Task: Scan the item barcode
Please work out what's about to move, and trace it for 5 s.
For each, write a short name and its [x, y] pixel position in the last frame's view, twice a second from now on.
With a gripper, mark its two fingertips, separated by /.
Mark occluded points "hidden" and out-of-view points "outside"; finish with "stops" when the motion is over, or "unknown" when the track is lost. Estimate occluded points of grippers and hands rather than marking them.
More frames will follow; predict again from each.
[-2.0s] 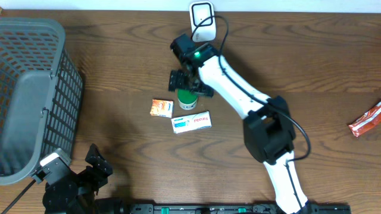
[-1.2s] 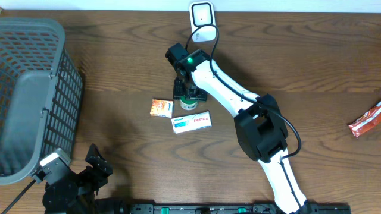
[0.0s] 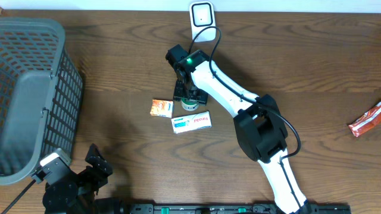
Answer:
white bottle with green lid: [190, 100] [190, 100] [198, 92] [201, 87] [200, 71] [198, 54] hidden hidden [211, 7] hidden [355, 61]
robot's right gripper: [180, 100]/[197, 103] [180, 101]/[197, 104] [192, 103]/[210, 104] [189, 88]/[206, 90] [188, 86]/[205, 89] [186, 54]/[203, 54] [195, 1]/[213, 0] [193, 8]/[210, 7] [201, 10]/[217, 7] [259, 12]/[274, 5] [345, 66]/[362, 64]

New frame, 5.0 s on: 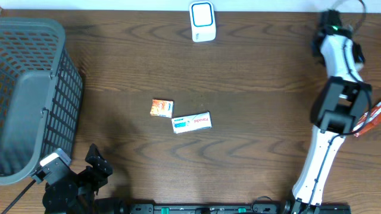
white bottle with green lid: [355, 61] [361, 74] [366, 85] stops
white Panadol box: [191, 122] [191, 122] [191, 122] [191, 122] [192, 123] [194, 129] [196, 133] [198, 135] [200, 137] [207, 135] [221, 126]
robot's right gripper: [345, 66]/[362, 64] [342, 76]/[365, 91] [377, 51]/outside [256, 53]/[285, 55] [195, 103]/[212, 89] [181, 105]/[181, 105] [188, 138]/[188, 138] [188, 138]/[188, 138] [179, 155]/[179, 155] [202, 151]/[202, 151] [223, 131]/[223, 131]

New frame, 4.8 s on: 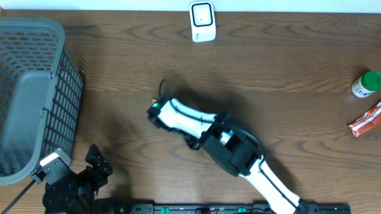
white Panadol box: [217, 131] [227, 119] [226, 119] [226, 120] [225, 121] [213, 125] [190, 125] [175, 113] [169, 94] [176, 63] [192, 30]
robot's right gripper: [217, 139]/[217, 139] [192, 131]/[203, 124] [197, 116]/[217, 98] [211, 126]/[229, 108] [215, 123]/[224, 114] [207, 129]/[214, 122] [177, 120]/[184, 116] [168, 117]/[172, 116] [164, 91]/[167, 89] [171, 57]/[177, 53] [187, 23]/[194, 17]

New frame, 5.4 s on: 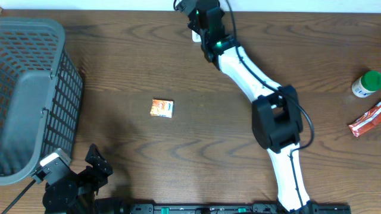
white Panadol box: [205, 5] [207, 10] [199, 11] [252, 36] [281, 56] [304, 74] [328, 92] stops
robot's right gripper: [198, 5]/outside [199, 13]/[202, 6] [194, 14]/[196, 7] [241, 34]/[243, 26] [294, 73]/[302, 69] [313, 86]/[341, 85] [214, 39]/[240, 41] [142, 101]/[171, 97] [154, 100]/[181, 98] [150, 102]/[176, 101] [151, 108]/[174, 107]

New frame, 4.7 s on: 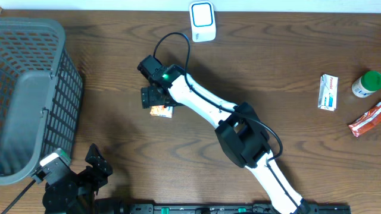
white Panadol box: [328, 92] [328, 92] [328, 92] [328, 92] [328, 92] [328, 92] [328, 92] [328, 92] [328, 92] [328, 92] [336, 95]
small orange packet: [162, 108] [167, 109] [176, 110] [205, 96] [206, 90] [208, 48] hidden [205, 7] hidden [295, 61] [311, 84]
robot's right gripper: [146, 103]/[172, 101] [156, 111]/[174, 109] [168, 110]/[186, 107] [195, 98]/[212, 98] [196, 91]/[213, 91] [199, 46]/[214, 47] [205, 1]/[220, 2] [198, 6]/[212, 7] [204, 27]/[218, 27] [280, 54]/[297, 55] [309, 93]/[321, 97]

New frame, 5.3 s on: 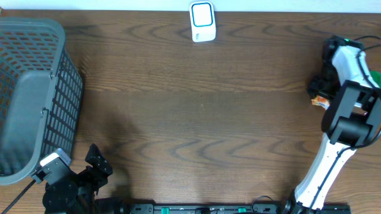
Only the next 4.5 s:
small orange packet: [323, 102] [331, 109] stops
robot's right gripper: [315, 98]/[329, 105] [318, 86]/[342, 102] [307, 32]/[333, 50] [313, 84]/[357, 81] [371, 154]/outside outside outside [363, 124]/outside [335, 112]/[374, 119] [312, 111]/[345, 118]

